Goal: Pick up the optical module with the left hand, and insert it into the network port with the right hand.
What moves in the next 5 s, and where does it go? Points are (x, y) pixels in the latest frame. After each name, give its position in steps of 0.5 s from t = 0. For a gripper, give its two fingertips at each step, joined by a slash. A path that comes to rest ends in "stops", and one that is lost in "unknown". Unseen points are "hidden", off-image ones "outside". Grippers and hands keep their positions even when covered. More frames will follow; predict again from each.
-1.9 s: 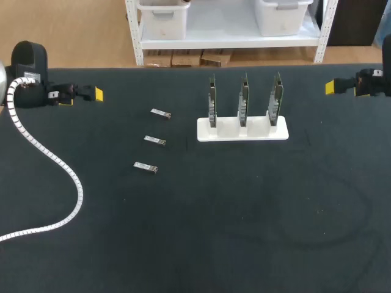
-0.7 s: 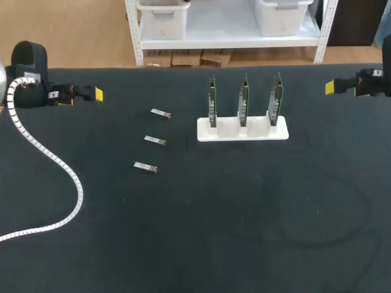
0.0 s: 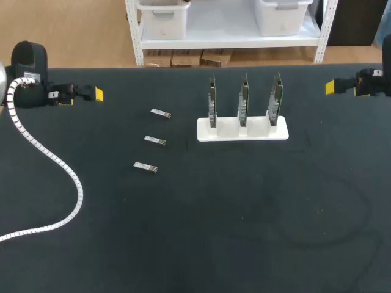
robot's left gripper: (71, 101)/(99, 97) (71, 101)/(99, 97) (77, 103)/(104, 108) (88, 103)/(106, 124) (96, 101)/(111, 126) (96, 101)/(112, 126) (122, 99)/(127, 133) (128, 112)/(121, 145) (138, 129)/(130, 159) (138, 146)/(128, 177) (139, 145)/(129, 176)

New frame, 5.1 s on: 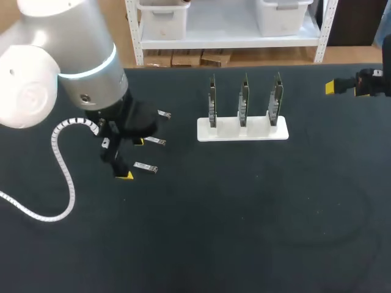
small silver optical module: (145, 167) (145, 167) (145, 167) (145, 167) (145, 167) (145, 167) (145, 167) (147, 164) (152, 149) (158, 133) (158, 123)
robot's left gripper: (139, 144)/(129, 176) (142, 145)/(125, 174) (146, 147)/(132, 174) (141, 150)/(132, 176) (141, 151)/(131, 177) (143, 152)/(133, 177) (141, 151)/(132, 174) (139, 161)/(135, 171) (140, 163)/(139, 166) (147, 141)/(146, 145) (152, 116)/(151, 121)

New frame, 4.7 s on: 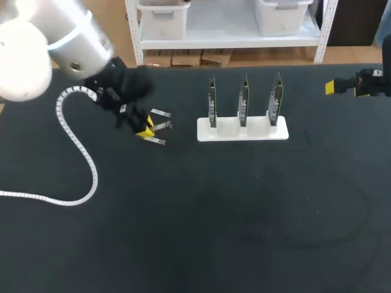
small silver optical module: (160, 127) (157, 120) (154, 113) (156, 104) (163, 91) (183, 62) (201, 52) (213, 57) (218, 61) stops
robot's left gripper: (151, 131)/(150, 135) (152, 110)/(151, 115) (147, 113)/(146, 118) (147, 113)/(146, 118) (156, 95)/(155, 100) (178, 68)/(178, 72) (198, 60)/(198, 64) (215, 69)/(215, 73) (221, 76)/(220, 80) (216, 70)/(216, 74) (217, 71)/(218, 74)

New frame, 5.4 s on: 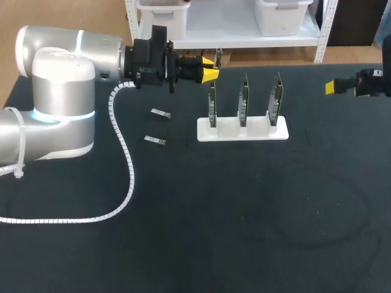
robot's right gripper: (328, 90)/(355, 93) (328, 90)/(355, 93) (313, 69)/(338, 58) (283, 47)/(300, 23) (250, 60)/(254, 33) (244, 60)/(239, 38) (236, 62)/(232, 44) (235, 61)/(231, 43) (235, 61)/(231, 44) (225, 57)/(217, 36) (216, 57)/(206, 35)

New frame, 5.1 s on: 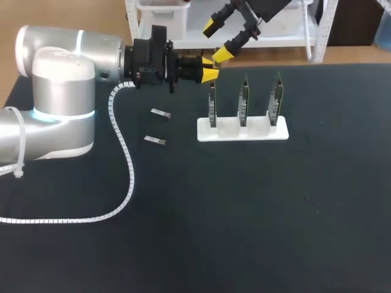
robot's left gripper: (216, 68)/(217, 72) (217, 68)/(217, 72) (217, 68)/(217, 72) (217, 68)/(217, 72) (217, 68)/(217, 72) (217, 68)/(217, 72) (217, 68)/(217, 72) (217, 68)/(217, 72) (217, 68)/(217, 72) (216, 59)/(218, 81) (216, 57)/(218, 86)
robot's right gripper: (215, 58)/(205, 35) (214, 60)/(205, 37) (216, 69)/(207, 47) (218, 67)/(210, 42) (219, 70)/(212, 45) (217, 65)/(210, 40) (217, 65)/(210, 40) (215, 58)/(212, 46) (214, 54)/(213, 50) stops

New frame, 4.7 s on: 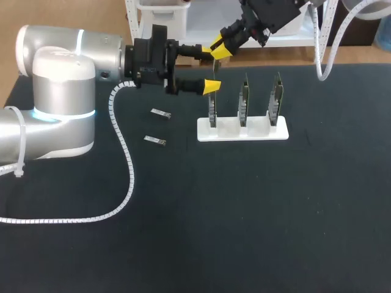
small silver optical module: (216, 60) (216, 60) (216, 60) (216, 60) (216, 60) (214, 67) (213, 75) stops
robot's left gripper: (216, 57)/(219, 84) (215, 58)/(217, 87) (198, 55)/(198, 83) (188, 52)/(187, 79) (185, 50)/(183, 77) stops
robot's right gripper: (214, 54)/(213, 50) (214, 54)/(213, 50) (214, 54)/(213, 50) (214, 54)/(213, 50) (214, 54)/(213, 50) (210, 60)/(209, 57) (211, 69)/(210, 66) (212, 63)/(211, 60) (210, 65)/(208, 62) stops

